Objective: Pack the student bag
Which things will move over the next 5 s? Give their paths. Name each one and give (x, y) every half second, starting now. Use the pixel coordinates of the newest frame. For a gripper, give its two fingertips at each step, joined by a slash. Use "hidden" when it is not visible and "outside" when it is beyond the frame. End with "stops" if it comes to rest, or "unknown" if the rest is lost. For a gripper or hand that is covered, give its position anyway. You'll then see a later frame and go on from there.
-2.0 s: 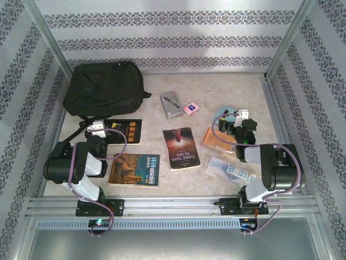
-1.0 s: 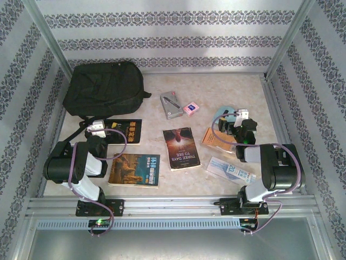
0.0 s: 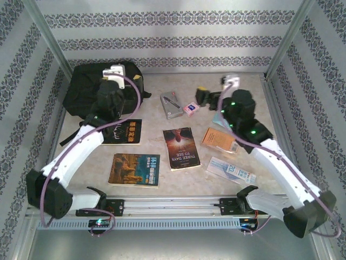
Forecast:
black backpack: (105, 90) (105, 90) (105, 90) (105, 86) (112, 93) (124, 107) (136, 122) (138, 126) (138, 126) (137, 127) (136, 127)
robot's left gripper: (112, 77)/(135, 77) (137, 71)/(153, 70) (138, 83)/(146, 82) (140, 82)/(140, 82) (133, 58)/(134, 58) (155, 107)/(156, 107) (151, 148)/(151, 149) (146, 143)/(155, 154) (142, 134)/(151, 133) (147, 131)/(156, 128) (161, 127)/(167, 123)
robot's right gripper: (200, 88)/(221, 86) (212, 113)/(224, 119) (216, 123)/(224, 127) (213, 126)/(218, 129) (211, 124)/(218, 127) (216, 126)/(223, 129) (202, 125)/(211, 129) (180, 111)/(190, 114) (167, 113)/(174, 115) (167, 116)/(167, 116) (165, 115)/(165, 115)

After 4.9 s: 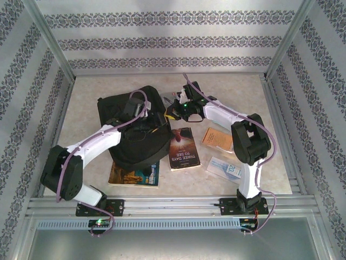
black backpack: (136, 127) (135, 126) (135, 126) (135, 126) (135, 127) (135, 127) (135, 127) (135, 126) (136, 123) (138, 121) (139, 120)
robot's left gripper: (159, 125)/(166, 121) (163, 128)/(168, 125) (168, 128)/(168, 128) (165, 129)/(166, 129) (164, 131)/(165, 131) (166, 132)/(168, 129) (165, 131)/(166, 130) (162, 133)/(162, 133) (156, 140)/(156, 140) (152, 145)/(152, 145) (163, 141)/(163, 141)
robot's right gripper: (166, 115)/(166, 115) (165, 115)/(165, 115) (165, 115)/(165, 115) (167, 116)/(167, 116) (166, 118)/(166, 118) (167, 117)/(167, 117) (167, 116)/(167, 116) (168, 116)/(168, 116) (168, 116)/(168, 116) (169, 110)/(175, 113) (178, 115)/(188, 120)

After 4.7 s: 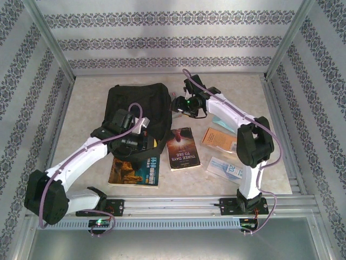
black backpack: (139, 120) (140, 121) (141, 121) (141, 119) (147, 118) (153, 116) (153, 115) (154, 115) stops
robot's left gripper: (156, 145)/(156, 145) (165, 140)/(165, 140) (165, 140)/(165, 140) (162, 141)/(162, 142) (155, 146)/(156, 146) (152, 149)/(153, 149) (162, 140)/(162, 140) (166, 138)/(166, 138) (163, 140)/(163, 140) (151, 142)/(151, 142) (144, 139)/(144, 139)
robot's right gripper: (173, 110)/(183, 114) (173, 122)/(183, 127) (170, 131)/(175, 133) (174, 127)/(174, 127) (183, 123)/(183, 123) (189, 116)/(193, 116) (195, 119)/(201, 122) (176, 129)/(183, 134) (177, 135)/(177, 135) stops

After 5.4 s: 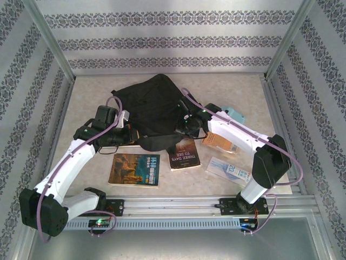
black backpack: (153, 112) (153, 110) (159, 111) (163, 111) (163, 112) (162, 112) (159, 112) (154, 112) (149, 115) (149, 122) (148, 123)
robot's left gripper: (137, 136)/(137, 136) (133, 129)/(134, 129) (152, 128)/(152, 128) (170, 129)/(170, 129) (170, 132)/(170, 132) (154, 131)/(154, 131) (136, 128)/(137, 128) (127, 118)/(127, 118) (121, 124)/(121, 124) (116, 139)/(126, 135) (142, 121)/(153, 126)
robot's right gripper: (180, 132)/(180, 132) (179, 130)/(181, 130) (181, 120)/(190, 125) (181, 127)/(189, 135) (184, 134)/(184, 134) (185, 134)/(185, 134) (185, 134)/(185, 134) (172, 125)/(185, 130) (186, 121)/(200, 129) (183, 128)/(194, 133) (184, 126)/(196, 130)

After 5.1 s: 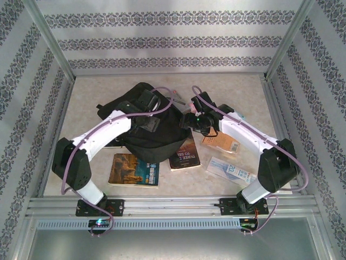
black backpack: (148, 123) (148, 123) (142, 120) (140, 115) (139, 111) (141, 112) (141, 115) (139, 117) stops
robot's left gripper: (141, 118)/(153, 124) (140, 113)/(153, 119) (142, 112)/(142, 112) (139, 102)/(139, 103) (133, 93)/(133, 94) (133, 96)/(133, 96) (134, 98)/(145, 98) (136, 92)/(150, 92) (144, 96)/(158, 97) (145, 96)/(159, 97) (151, 97)/(153, 97)
robot's right gripper: (184, 125)/(196, 129) (185, 124)/(198, 127) (184, 124)/(195, 127) (180, 118)/(190, 121) (176, 105)/(183, 109) (183, 101)/(185, 104) (163, 106)/(163, 106) (154, 100)/(154, 100) (149, 95)/(149, 95) stops

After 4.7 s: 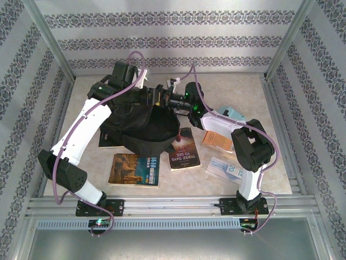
black backpack: (137, 117) (136, 117) (130, 119) (127, 121) (128, 122) (129, 122) (129, 122) (128, 122) (126, 121) stops
robot's left gripper: (148, 97)/(158, 98) (150, 97)/(150, 97) (143, 106)/(143, 106) (142, 112)/(142, 112) (142, 115)/(143, 115) (140, 117)/(153, 121) (139, 117)/(145, 120) (140, 114)/(140, 114) stops
robot's right gripper: (149, 95)/(149, 95) (150, 98)/(150, 98) (163, 112)/(164, 113) (163, 101)/(169, 110) (150, 103)/(154, 112) (149, 107)/(150, 108) (149, 106)/(150, 107) (147, 97)/(152, 105) (180, 104)/(190, 110) (174, 96)/(191, 93) (172, 102)/(187, 96)

